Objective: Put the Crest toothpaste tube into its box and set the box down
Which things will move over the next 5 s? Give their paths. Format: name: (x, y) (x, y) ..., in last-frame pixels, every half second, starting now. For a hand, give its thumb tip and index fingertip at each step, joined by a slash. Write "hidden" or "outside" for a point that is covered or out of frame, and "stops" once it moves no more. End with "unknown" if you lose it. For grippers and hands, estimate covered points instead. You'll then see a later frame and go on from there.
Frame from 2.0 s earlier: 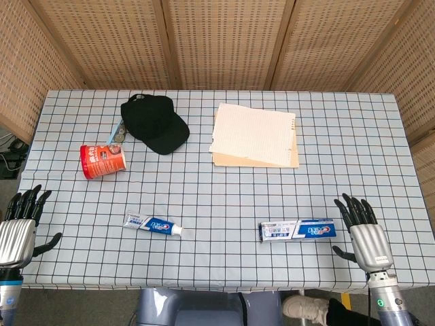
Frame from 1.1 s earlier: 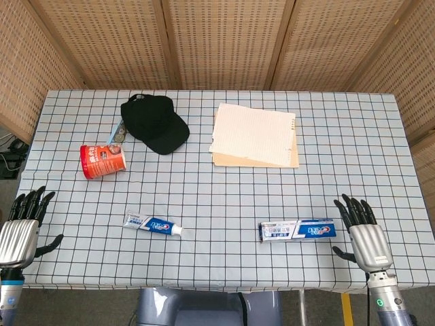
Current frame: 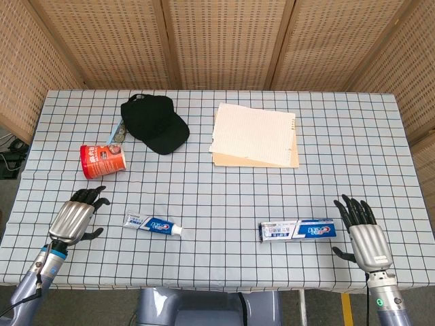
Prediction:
Crest toothpaste tube: (153, 225) (153, 225) (153, 225) (153, 225) (153, 225) (156, 219) (146, 209) (135, 202) (132, 201) (131, 199) (136, 190)
Crest toothpaste box: (297, 230) (297, 230) (297, 230) (297, 230) (297, 230) (297, 230) (297, 230) (297, 230) (297, 231) (294, 232) (285, 224)
left robot hand: (102, 230)/(109, 203) (121, 227)/(129, 204) (133, 231)/(143, 207) (140, 231)/(150, 209) (144, 232)/(151, 214) (146, 226)/(152, 211) (135, 217)/(139, 202) (124, 210)/(126, 195) (122, 209)/(124, 195) (122, 208)/(125, 192) (126, 200)/(129, 184)
right robot hand: (333, 249)/(334, 201) (334, 247)/(336, 200) (336, 247)/(339, 199) (336, 246)/(340, 198) (336, 246)/(339, 198) (335, 246)/(339, 199) (326, 250)/(327, 203) (309, 250)/(305, 209) (302, 246)/(299, 210) (298, 243)/(299, 221) (288, 235)/(292, 214)

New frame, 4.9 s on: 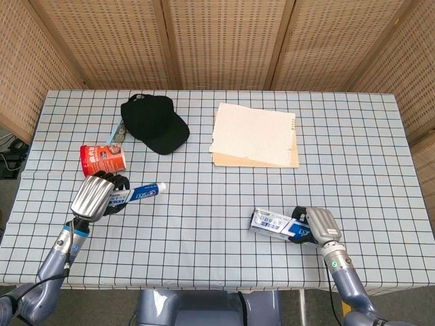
Crest toothpaste tube: (134, 194) (143, 175) (156, 157) (171, 154) (189, 156) (199, 162) (213, 166) (232, 168) hidden hidden hidden
Crest toothpaste box: (287, 228) (279, 210) (270, 193) (267, 181) (265, 183) (267, 182) (264, 184) (262, 183) (267, 177) (280, 178) (293, 196)
left robot hand: (124, 204)/(127, 188) (134, 185)/(135, 168) (147, 167)/(150, 148) (164, 163)/(168, 144) (181, 164)/(184, 145) (189, 170)/(192, 152) (202, 172)/(206, 155) (217, 171)/(223, 154) (218, 175)/(237, 136) (190, 186)/(212, 137) (152, 204)/(166, 158)
right robot hand: (290, 238)/(294, 217) (281, 221)/(287, 200) (272, 204)/(278, 183) (270, 194)/(277, 172) (268, 196)/(275, 174) (270, 196)/(277, 173) (267, 198)/(274, 175) (265, 197)/(272, 173) (270, 192)/(279, 167) (283, 191)/(292, 168) (294, 208)/(301, 187)

